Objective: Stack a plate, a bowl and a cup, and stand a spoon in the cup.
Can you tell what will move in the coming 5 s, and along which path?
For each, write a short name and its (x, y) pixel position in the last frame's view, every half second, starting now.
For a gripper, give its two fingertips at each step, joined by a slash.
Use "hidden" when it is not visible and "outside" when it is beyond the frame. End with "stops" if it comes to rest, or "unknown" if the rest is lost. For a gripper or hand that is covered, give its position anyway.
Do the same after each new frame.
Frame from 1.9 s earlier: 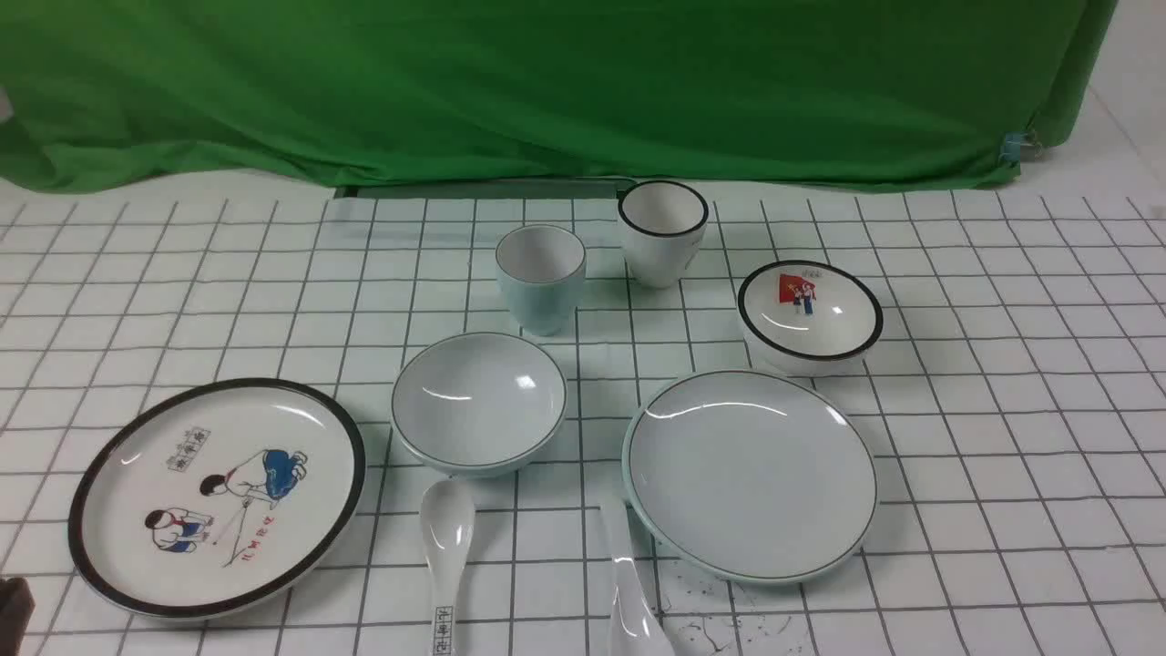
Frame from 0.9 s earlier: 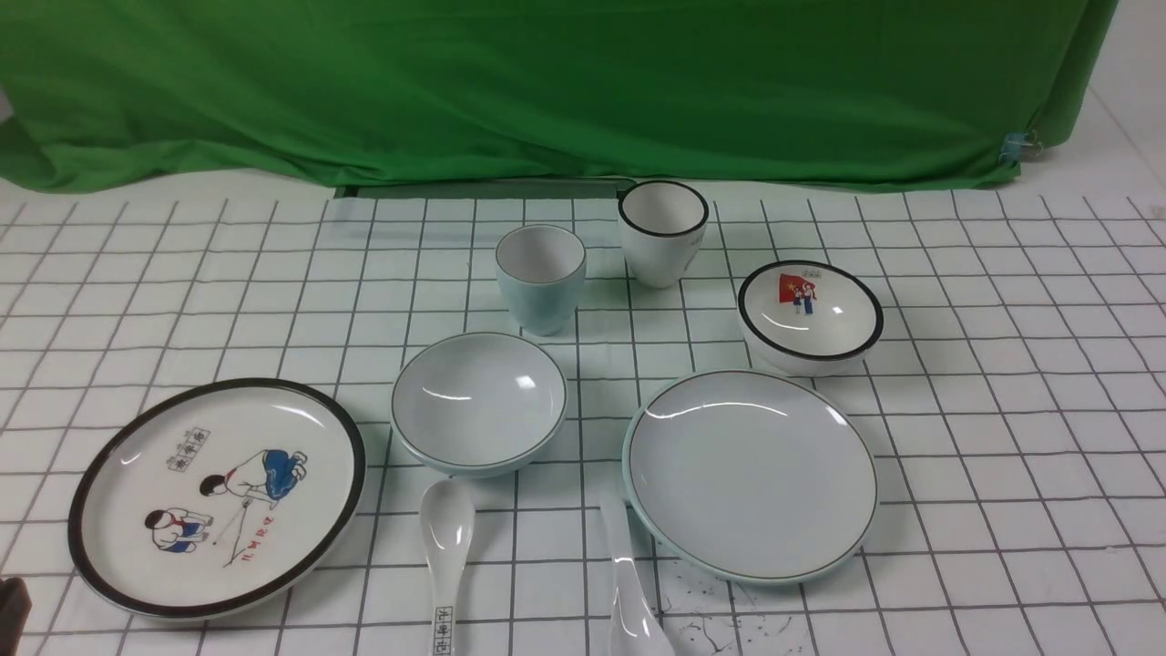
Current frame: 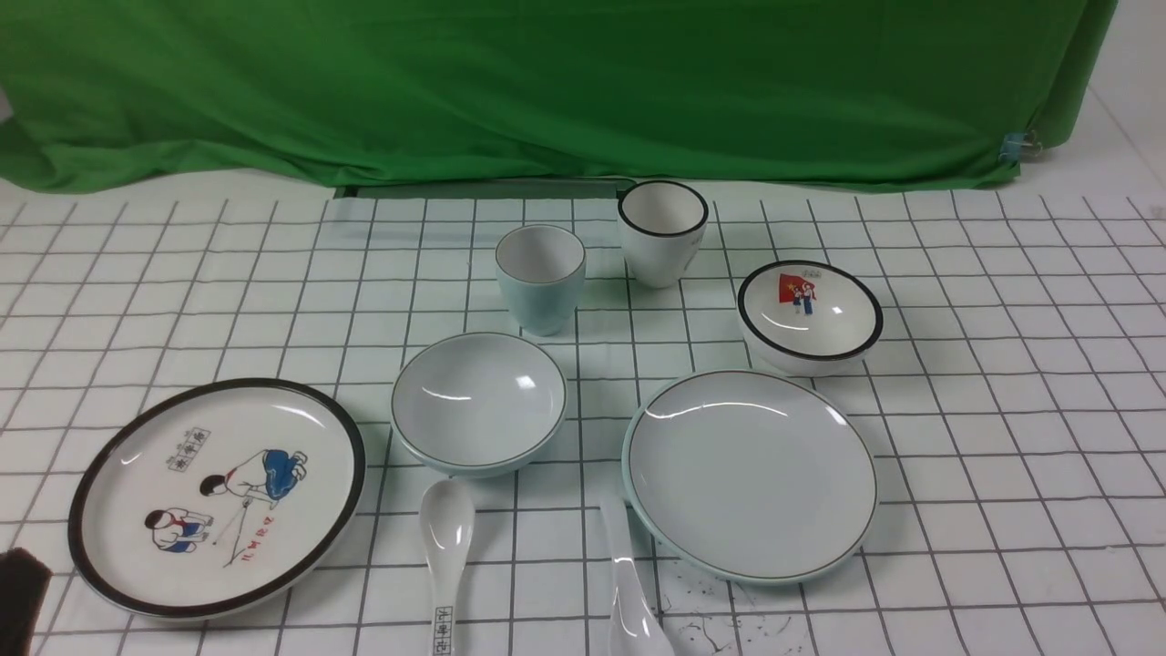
pale blue bowl: (477, 406) (477, 406) (477, 406) (477, 406) (477, 406) (477, 406) (477, 406) (479, 406) (483, 405) (483, 344) (655, 391)
robot's left gripper: outside outside outside (95, 369)/(100, 371) (300, 240)/(312, 245) (434, 188)/(473, 200) (438, 282)/(476, 299) (399, 327)/(437, 343) (407, 374)/(437, 384) (416, 286)/(420, 288) (692, 290)/(696, 291)
robot's right gripper: outside outside outside (1008, 441)/(1010, 440) (900, 451)/(901, 449) (887, 408)/(888, 407) (891, 406)/(892, 405) (890, 405)/(891, 403) (888, 403)/(890, 400) (921, 393)/(925, 389) outside

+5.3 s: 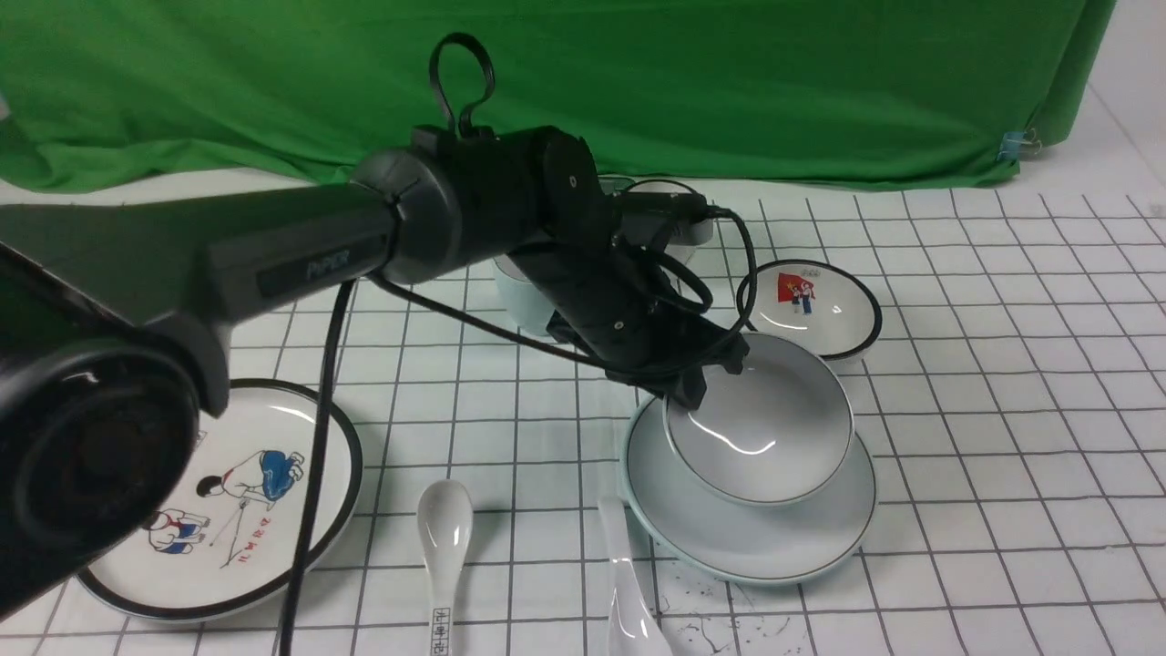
pale blue cup: (539, 279) (539, 279) (539, 279) (539, 279) (539, 279) (601, 213) (729, 294) (771, 396) (766, 411) stops
robot's left gripper: (695, 353)/(699, 354) (693, 374)/(703, 375) (602, 208)/(674, 239) (437, 175)/(507, 195) (468, 231)/(519, 241) (502, 165)/(508, 166) (747, 279)/(752, 282) (741, 340)/(747, 343) (729, 342)/(750, 355) (623, 121)/(703, 161) (544, 433)/(618, 460)
robot's right gripper: outside outside outside outside (1150, 331)/(1162, 322) outside outside outside outside outside outside

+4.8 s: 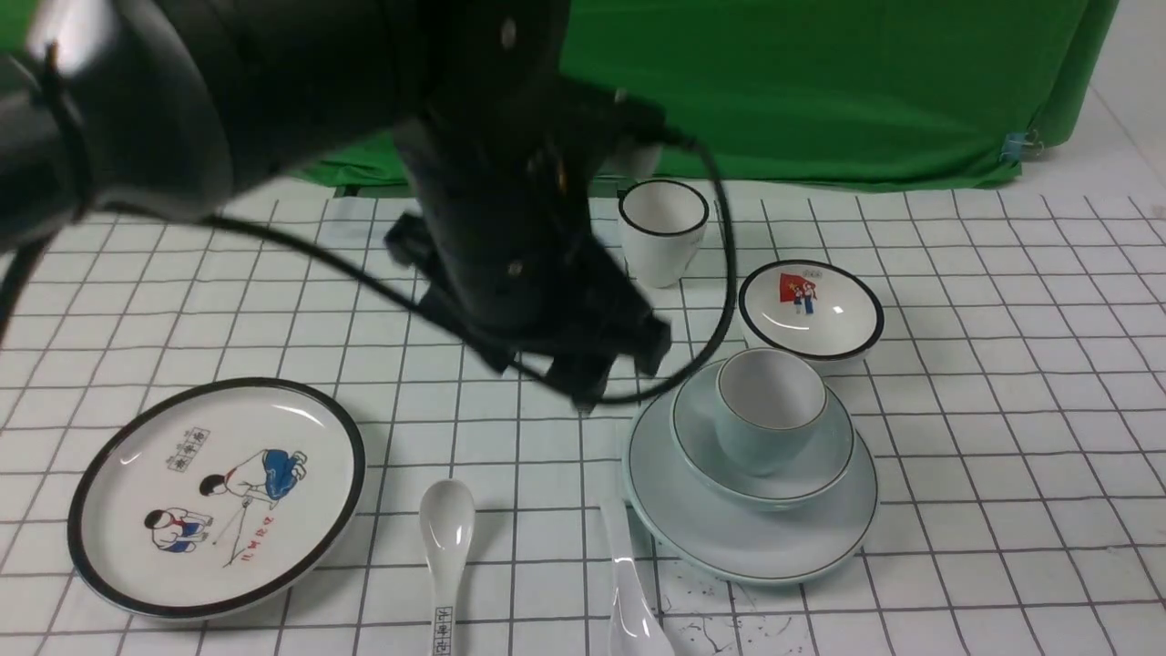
plain white spoon: (629, 590) (629, 590) (624, 592) (645, 542) (713, 412) (781, 281) (807, 313) (796, 346) (785, 359) stops
robot's left gripper: (529, 325)/(603, 358) (594, 494)/(667, 512) (605, 517)/(673, 529) (596, 533)/(626, 540) (625, 366)/(642, 370) (794, 131)/(813, 134) (846, 214)/(863, 220) (839, 255)/(854, 262) (760, 159)/(830, 195) (349, 118)/(353, 120) outside
robot's right gripper: outside outside outside outside outside outside outside outside outside outside (1148, 96)/(1151, 94)

